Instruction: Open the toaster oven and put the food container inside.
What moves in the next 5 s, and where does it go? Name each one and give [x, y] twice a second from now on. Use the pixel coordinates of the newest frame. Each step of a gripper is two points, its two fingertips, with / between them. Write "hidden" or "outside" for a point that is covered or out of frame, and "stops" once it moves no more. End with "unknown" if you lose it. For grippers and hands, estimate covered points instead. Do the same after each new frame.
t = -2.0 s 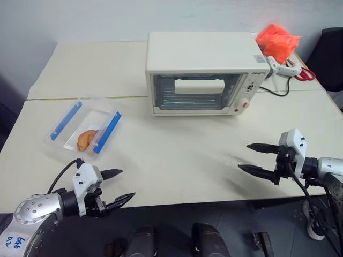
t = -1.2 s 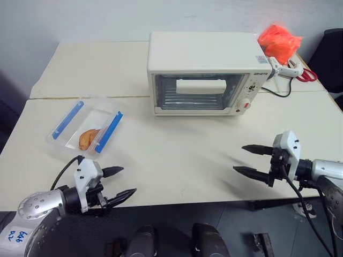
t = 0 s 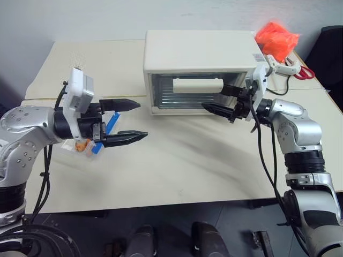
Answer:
clear plastic food container with blue clips: [86, 129] [80, 130] [80, 130] [80, 130] [88, 127] [88, 127] [88, 127] [92, 124] [94, 124] [97, 125] [112, 132]
glass oven door with white handle: [194, 93] [190, 103] [189, 104] [191, 104] [197, 113] [195, 133] [195, 137] stops
white toaster oven: [203, 72] [199, 73] [199, 73] [202, 73] [211, 74] stops
roasted chicken wing: [85, 141] [82, 141] [82, 141] [83, 141] [91, 137] [91, 137] [91, 137] [93, 135] [95, 135] [96, 134] [104, 142]
left gripper: [141, 105]/[148, 134] [140, 87]/[152, 112] [154, 66]/[157, 73] [160, 83]/[160, 86] [163, 97]/[163, 100] [168, 126]/[169, 128] [142, 98]/[149, 104] [71, 115]/[77, 122] [63, 132]/[67, 137] [67, 137]/[70, 140] [81, 135]/[83, 138]
right gripper: [212, 87]/[202, 104] [208, 107]/[195, 126] [207, 112]/[193, 129] [212, 113]/[198, 131] [229, 127]/[219, 147] [249, 122]/[238, 144] [242, 110]/[235, 135] [232, 104]/[227, 131] [229, 105]/[224, 132] [230, 107]/[224, 134] [237, 115]/[233, 141]

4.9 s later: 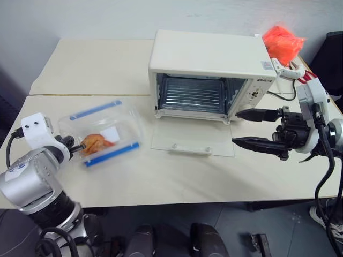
clear plastic food container with blue clips: [102, 133] [152, 129] [189, 126] [192, 137] [192, 137] [192, 137] [192, 128] [192, 120] [193, 105] [193, 98] [193, 92]
glass oven door with white handle: [195, 137] [195, 137] [195, 137] [195, 137] [195, 137] [195, 137] [195, 137] [195, 137] [192, 135] [190, 134] [188, 132]
white toaster oven: [212, 75] [212, 75] [212, 75] [212, 75] [212, 75] [212, 75] [212, 75] [212, 75] [209, 73] [207, 72] [205, 71]
roasted chicken wing: [96, 143] [137, 136] [169, 130] [173, 137] [173, 137] [173, 137] [172, 130] [171, 123] [173, 109] [174, 102] [174, 96]
left gripper: [71, 139]/[73, 141] [121, 121]/[123, 123] [157, 112]/[158, 115] [169, 115]/[170, 117] [167, 89]/[168, 92] [144, 132]/[145, 134] [158, 135]/[159, 138] [172, 139]/[173, 141] [180, 122]/[180, 124] [182, 112]/[183, 114] [184, 102]/[185, 103]
right gripper: [235, 114]/[232, 140] [244, 121]/[238, 145] [253, 125]/[243, 149] [255, 124]/[243, 146] [256, 121]/[244, 142] [223, 154]/[223, 159] [219, 147]/[219, 151] [215, 141]/[215, 143] [210, 129]/[211, 132] [205, 123]/[206, 125] [200, 117]/[200, 118]

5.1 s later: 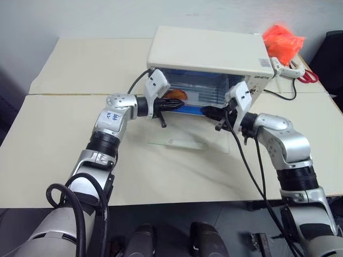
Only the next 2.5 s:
glass oven door with white handle: [188, 132] [187, 132] [186, 132] [185, 132] [185, 125] [195, 90]
left gripper: [184, 102]/[184, 104] [157, 98]/[161, 107] [131, 93]/[137, 110] [110, 89]/[119, 112] [112, 84]/[122, 108] [113, 86]/[123, 110]
right gripper: [200, 109]/[200, 111] [213, 126]/[213, 128] [225, 143]/[225, 145] [224, 161]/[224, 162] [212, 139]/[212, 141] [224, 104]/[224, 107]

